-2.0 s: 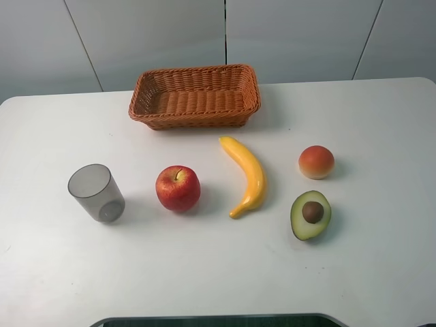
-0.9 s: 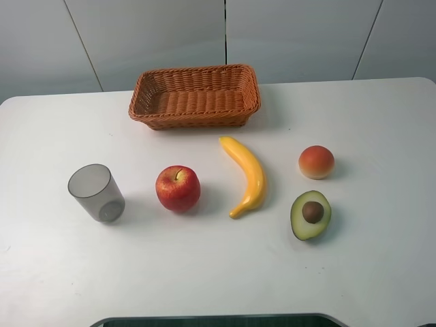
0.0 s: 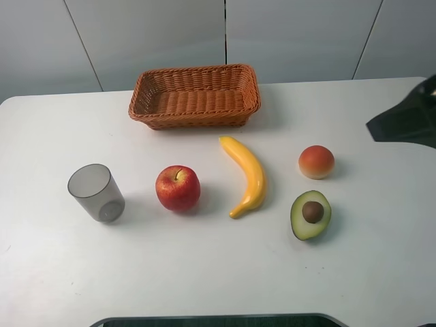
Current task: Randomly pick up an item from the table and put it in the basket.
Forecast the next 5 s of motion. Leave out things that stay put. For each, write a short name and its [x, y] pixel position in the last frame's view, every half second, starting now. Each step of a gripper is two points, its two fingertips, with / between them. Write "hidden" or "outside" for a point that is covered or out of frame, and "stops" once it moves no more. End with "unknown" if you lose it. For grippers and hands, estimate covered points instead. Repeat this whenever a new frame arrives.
red apple: [178, 188] [178, 188] [178, 188] [178, 188] [178, 188] [178, 188] [179, 188] [179, 187] [180, 165] [202, 95] [206, 56]
black robot gripper: outside outside [186, 181]/[210, 160] [170, 195]/[196, 168] [164, 202]/[190, 173] [165, 204]/[189, 175] [167, 205]/[189, 177] [169, 205]/[190, 177] [161, 180]/[196, 150] [180, 98]/[222, 86] [186, 55]/[225, 51]

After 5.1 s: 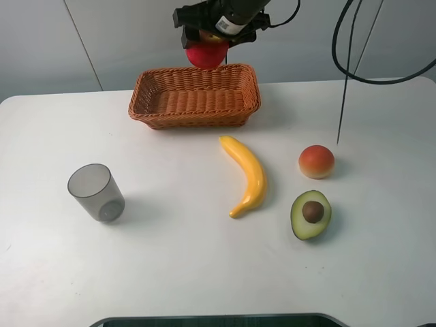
red apple: [206, 50] [210, 73] [210, 85] [204, 84] [198, 83] stops
black robot gripper: [187, 48]/[225, 46] [193, 74]/[229, 68] [197, 85]/[233, 78] [198, 82]/[238, 75] [199, 80]/[243, 72] [247, 84]/[298, 80] [363, 113]/[426, 114] outside outside outside outside

